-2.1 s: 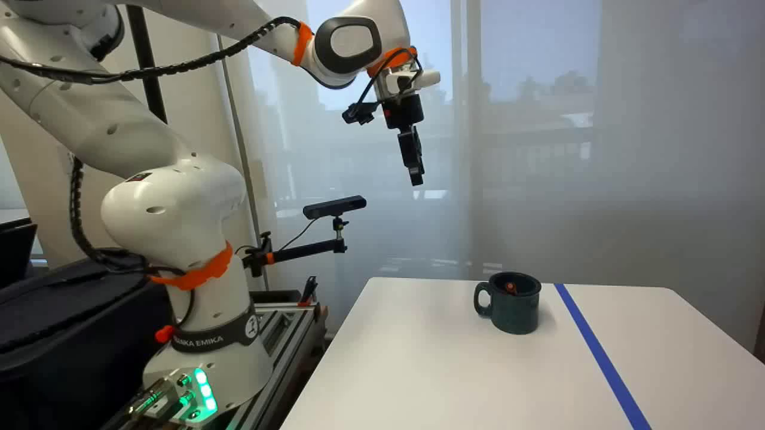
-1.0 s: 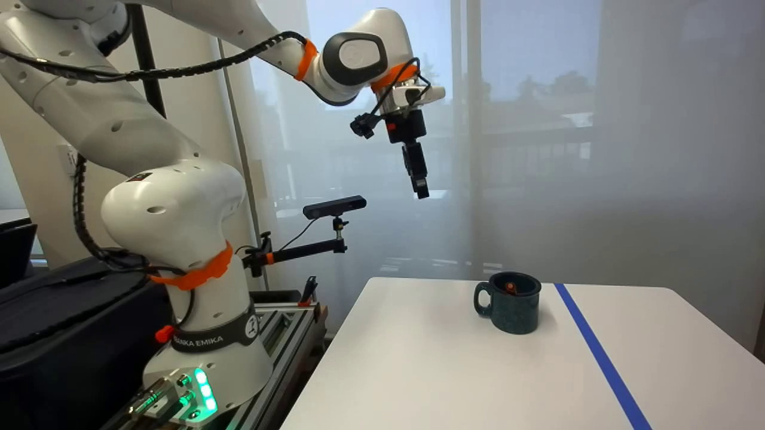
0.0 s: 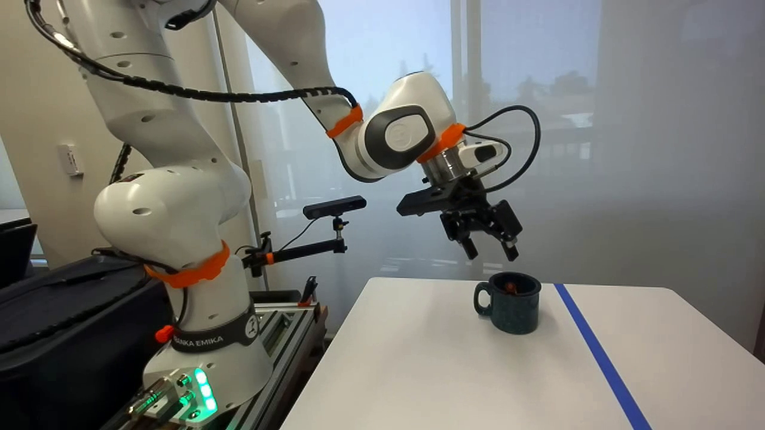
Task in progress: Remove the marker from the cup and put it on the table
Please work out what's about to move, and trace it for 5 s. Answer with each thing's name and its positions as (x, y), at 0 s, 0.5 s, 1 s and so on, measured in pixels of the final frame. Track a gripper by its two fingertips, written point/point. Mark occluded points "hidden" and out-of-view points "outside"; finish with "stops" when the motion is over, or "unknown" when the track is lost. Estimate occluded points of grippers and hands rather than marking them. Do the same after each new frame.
gripper: (514, 258)/(477, 257) (506, 251)/(470, 252) (506, 261)/(471, 259) (516, 271)/(480, 267) (506, 290)/(471, 282) (505, 289)/(470, 282) (505, 282)/(470, 276) (516, 288)/(479, 281) (531, 282)/(491, 279) (531, 288)/(495, 285) (525, 288)/(512, 287)

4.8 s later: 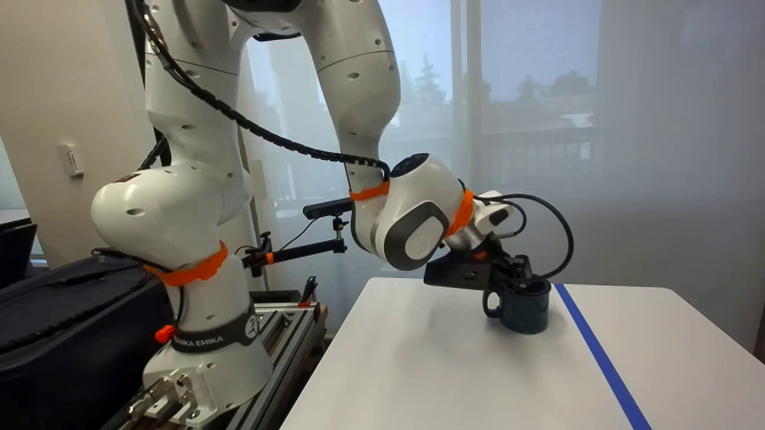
red and white marker: hidden hidden (534, 297) (529, 283) (515, 280) (489, 268) (458, 263) (459, 288) (463, 310) (455, 313) (452, 310)
gripper: (527, 290)/(505, 288) (523, 288)/(514, 287) (520, 280)/(511, 280) (519, 267)/(511, 268) (501, 266)/(493, 267) (474, 260)/(467, 263) (435, 247)/(430, 251) (439, 277)/(434, 278) (448, 312)/(442, 310) (436, 329)/(425, 322) (430, 319)/(410, 308)

